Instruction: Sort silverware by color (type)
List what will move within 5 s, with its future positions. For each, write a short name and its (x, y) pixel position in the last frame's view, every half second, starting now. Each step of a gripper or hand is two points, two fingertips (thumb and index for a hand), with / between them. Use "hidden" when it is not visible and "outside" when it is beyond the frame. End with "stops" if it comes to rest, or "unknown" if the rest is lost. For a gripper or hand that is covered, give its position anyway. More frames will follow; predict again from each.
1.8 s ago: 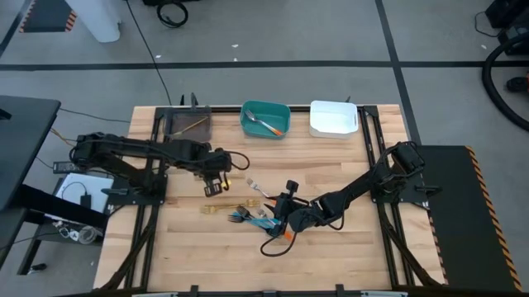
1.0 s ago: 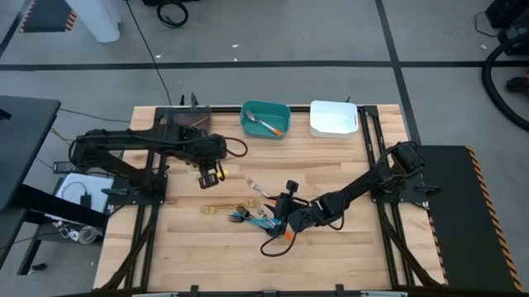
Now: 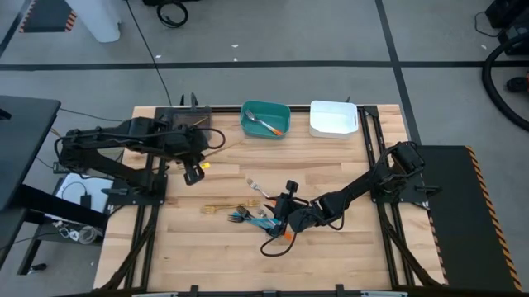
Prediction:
gold fork: (216, 152) (213, 144) (211, 137) (207, 130) (201, 125) (195, 121) (191, 120) stops
robot's left gripper: (204, 158)/(204, 158) (201, 153)/(201, 153) (197, 147)/(197, 147) (195, 137)/(195, 137) (194, 127)/(194, 127) (187, 117)/(187, 117) (184, 113)/(184, 113) (181, 118)/(181, 118) (183, 118)/(183, 118) (182, 121)/(182, 121) (182, 124)/(182, 124)

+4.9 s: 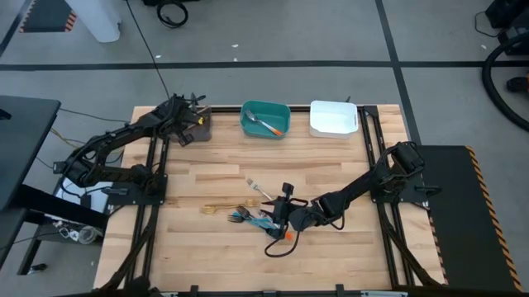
gray translucent bin: (188, 125) (190, 124) (191, 124) (191, 124) (192, 125) (195, 126) (194, 125) (196, 126) (198, 128) stops
gold fork: (190, 119) (192, 119) (193, 120) (193, 120) (196, 122) (199, 125) (199, 123) (201, 124) (202, 126) (202, 123) (202, 120)
gold fork: (190, 127) (192, 126) (193, 126) (193, 127) (194, 128) (197, 130) (197, 128) (199, 129) (201, 131) (203, 131) (205, 130)
robot's left gripper: (181, 122)/(181, 122) (184, 125)/(184, 125) (183, 123)/(185, 126) (184, 122)/(186, 125) (186, 124)/(187, 126) (193, 129)/(193, 129) (193, 124)/(193, 124) (195, 128)/(195, 128) (194, 129)/(194, 130) (193, 129)/(193, 130) (197, 122)/(197, 123)
robot's right gripper: (261, 210)/(262, 204) (261, 210)/(262, 204) (261, 210)/(262, 204) (261, 210)/(262, 204) (260, 210)/(261, 203) (260, 209)/(261, 203) (260, 209)/(261, 203) (260, 210)/(261, 204) (249, 187)/(251, 181) (245, 169)/(246, 163) (245, 169)/(246, 163)

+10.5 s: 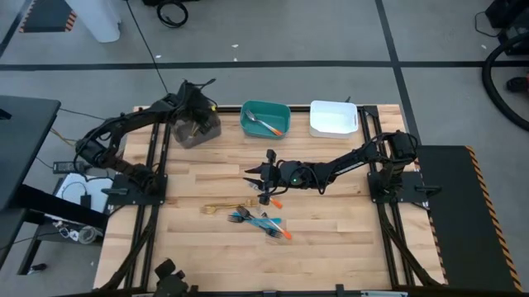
robot's left gripper: (204, 113)/(208, 117) (212, 121)/(214, 126) (219, 133)/(220, 138) (218, 128)/(219, 132) (229, 149)/(229, 154) (233, 168)/(233, 173) (235, 182)/(235, 187) (237, 191)/(237, 196) (234, 188)/(234, 193) (230, 184)/(229, 190) (228, 185)/(228, 190)
robot's right gripper: (243, 178)/(245, 172) (243, 178)/(245, 172) (243, 178)/(245, 172) (244, 178)/(245, 172) (250, 180)/(251, 174) (254, 186)/(256, 180) (259, 188)/(261, 183) (261, 189)/(264, 184) (253, 197)/(255, 192) (258, 192)/(260, 187) (260, 194)/(262, 190)

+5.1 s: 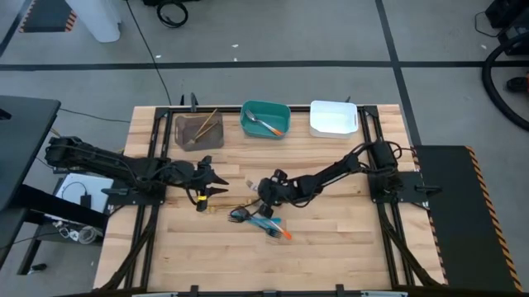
orange-handled fork: (265, 193) (266, 193) (267, 190) (266, 184) (264, 178) (262, 168) (260, 152) (260, 136) (263, 124) stops
robot's right gripper: (261, 195)/(262, 192) (263, 194)/(263, 194) (263, 190)/(263, 190) (261, 183)/(261, 183) (259, 176)/(259, 175) (259, 169)/(259, 168) (255, 151)/(255, 150) (256, 137)/(256, 137) (260, 122)/(260, 122) (260, 115)/(260, 115) (261, 115)/(261, 114)

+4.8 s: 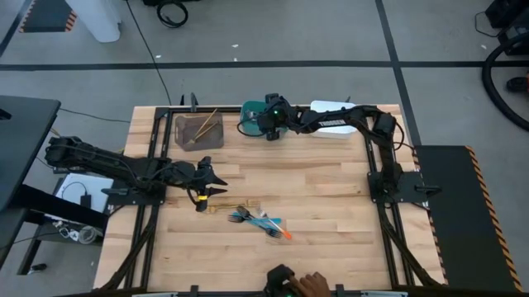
human hand on the right: (295, 295)/(290, 277) (299, 294)/(292, 274) (302, 294)/(295, 272) (305, 294)/(299, 273) (306, 295)/(303, 277) outside outside outside outside outside outside
robot's right gripper: (260, 115)/(260, 114) (262, 116)/(262, 116) (265, 118)/(265, 117) (267, 119)/(267, 115) (268, 115)/(269, 110) (265, 128)/(266, 124) (256, 150)/(257, 145) (253, 173)/(254, 168) (251, 197)/(252, 192) (248, 221)/(249, 216) (251, 226)/(252, 220)

